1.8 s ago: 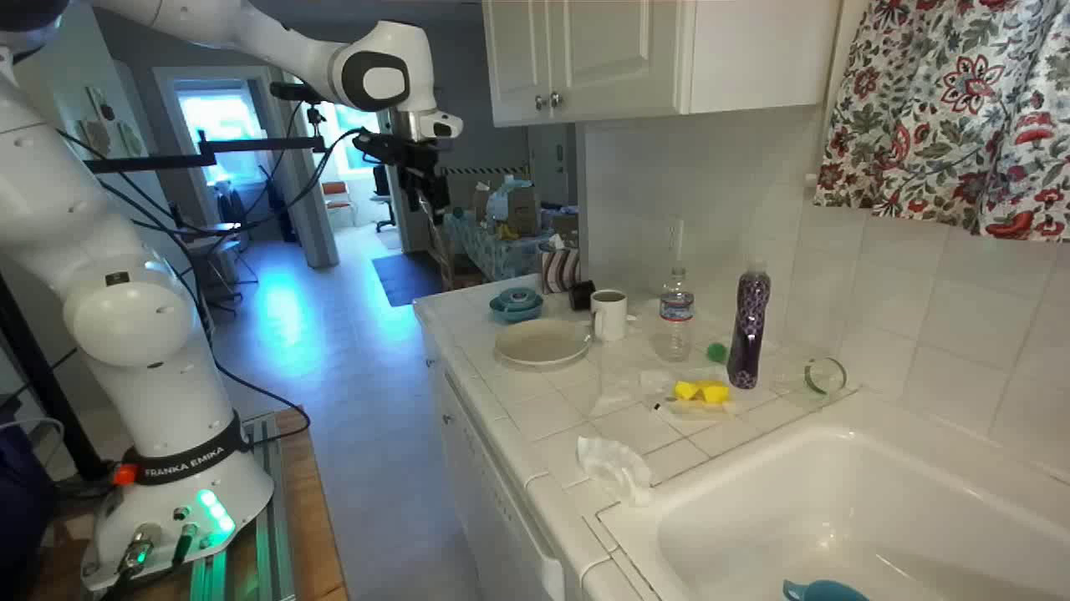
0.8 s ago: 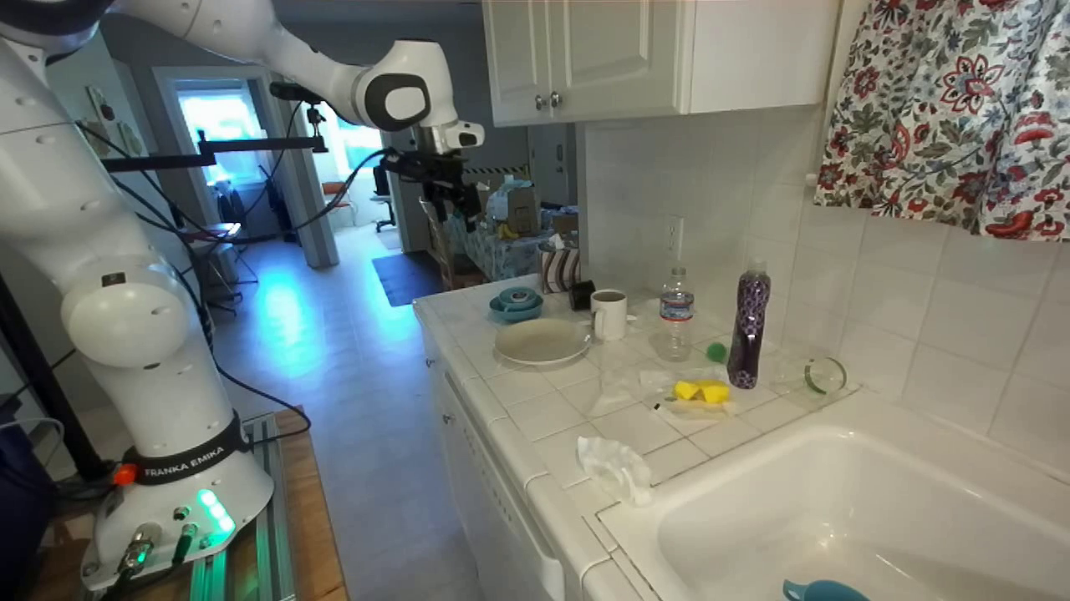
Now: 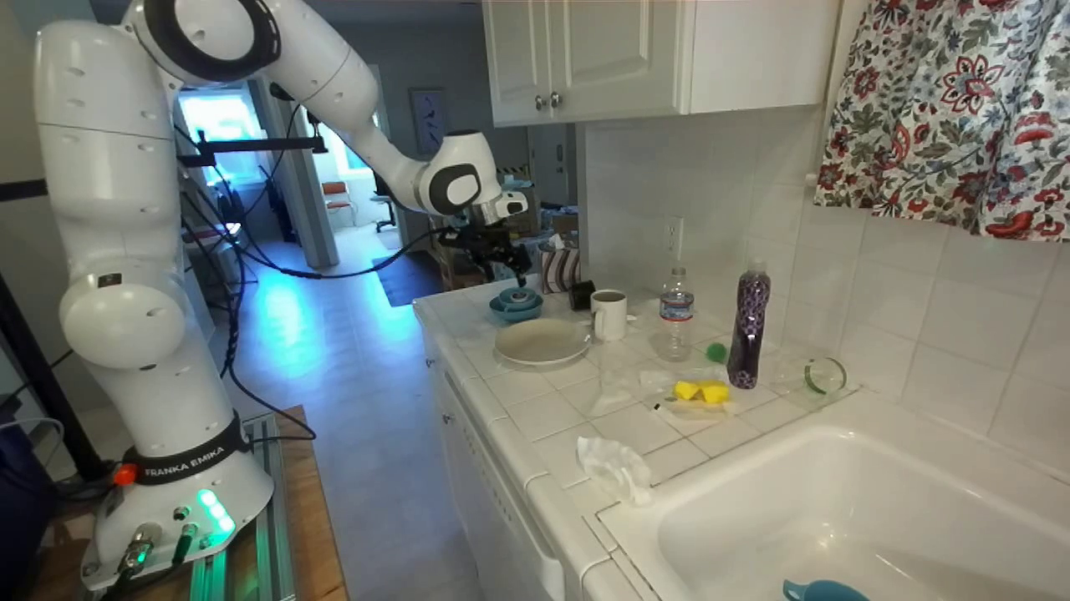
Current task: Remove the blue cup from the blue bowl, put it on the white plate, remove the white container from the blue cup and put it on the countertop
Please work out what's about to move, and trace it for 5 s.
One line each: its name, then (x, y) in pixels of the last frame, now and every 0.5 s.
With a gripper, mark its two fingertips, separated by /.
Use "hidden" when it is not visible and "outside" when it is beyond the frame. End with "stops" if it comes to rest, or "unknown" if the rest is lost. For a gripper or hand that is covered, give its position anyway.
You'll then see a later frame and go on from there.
gripper: (523, 284)/(494, 280) (520, 294)/(492, 289) (521, 297)/(492, 292) (527, 309)/(498, 306) (526, 303)/(496, 302) (526, 304)/(497, 304) (525, 308)/(500, 307) (523, 311)/(505, 310) (517, 312)/(513, 312) (517, 310)/(513, 310) (520, 298)/(515, 298)

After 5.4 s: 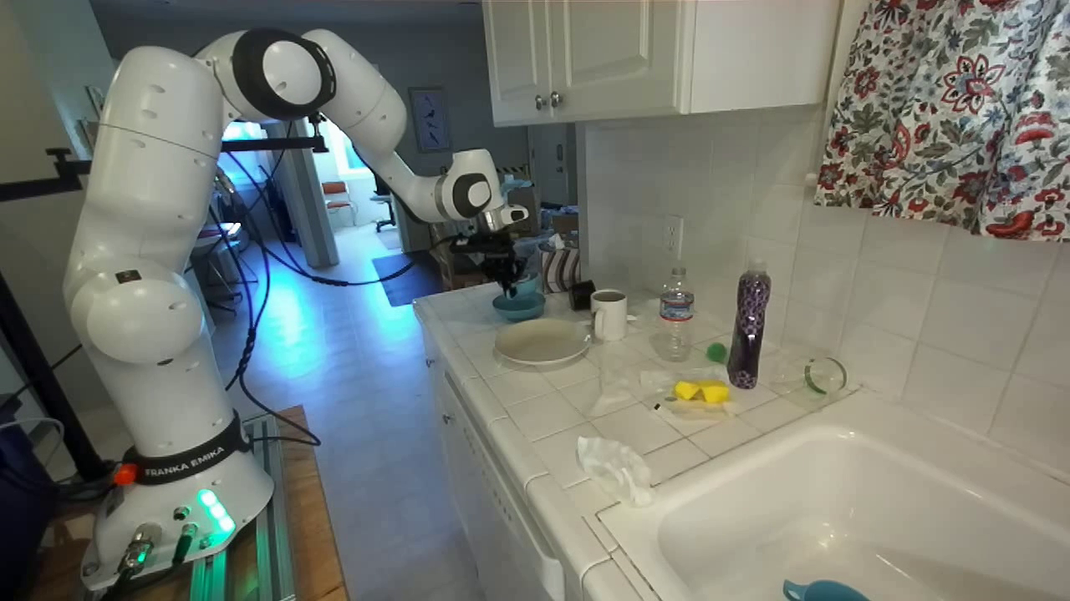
blue cup: (525, 287) (516, 288) (517, 297) (532, 306) (545, 318) (548, 332) stops
small white container: (525, 280) (516, 282) (518, 290) (533, 299) (546, 312) (548, 325) stops
gripper: (515, 294)/(511, 294) (507, 293)/(503, 293) (499, 303)/(495, 303) (516, 308)/(513, 307) (528, 322)/(525, 320) (525, 341)/(523, 339) (527, 343)/(521, 337) (530, 330)/(516, 317) (544, 318)/(529, 304) (559, 321)/(542, 307) (564, 328)/(548, 316)

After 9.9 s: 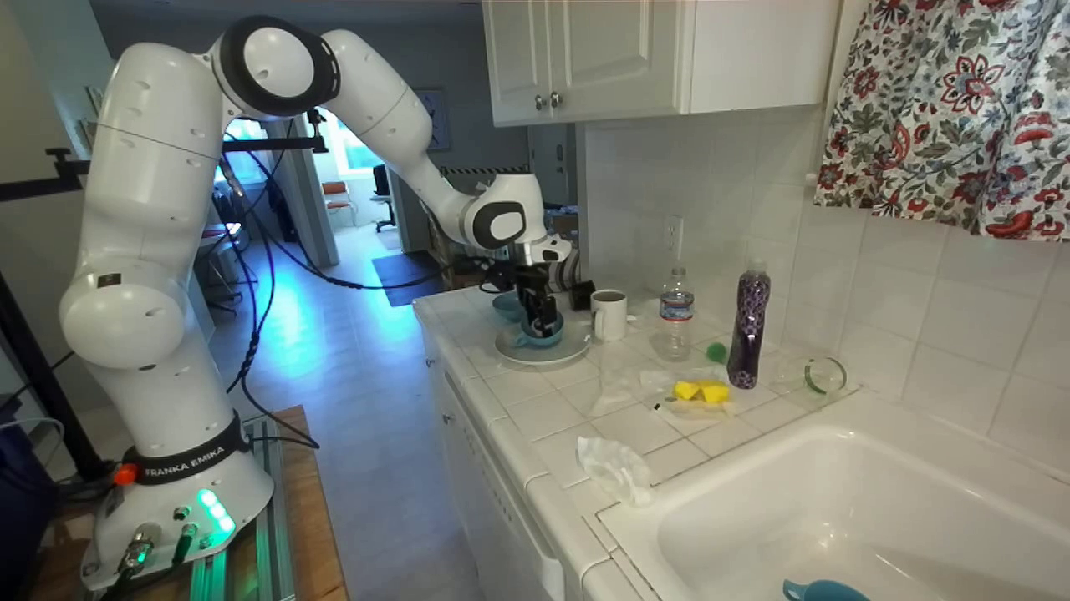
small white container: (545, 331) (545, 329) (545, 322) (540, 308) (518, 293) (500, 296) (484, 301) (480, 313) (486, 324) (489, 331) (492, 331)
gripper: (549, 336)/(535, 325) (547, 334)/(537, 326) (550, 326)/(539, 320) (548, 310)/(535, 306) (527, 291)/(514, 289) (505, 289)/(490, 289) (495, 299)/(478, 299) (492, 311)/(475, 311) (498, 324)/(482, 322) stops

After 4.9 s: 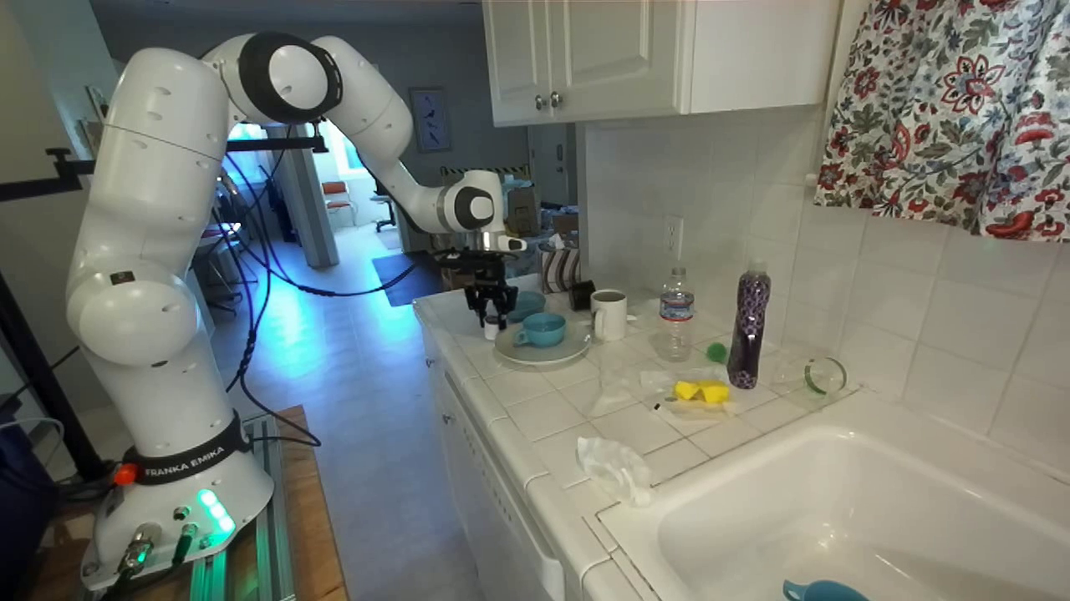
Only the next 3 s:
gripper: (504, 328)/(488, 327) (506, 329)/(490, 328) (508, 328)/(487, 326) (514, 314)/(485, 313) (518, 290)/(495, 283) (508, 285)/(489, 277) (479, 282)/(460, 274)

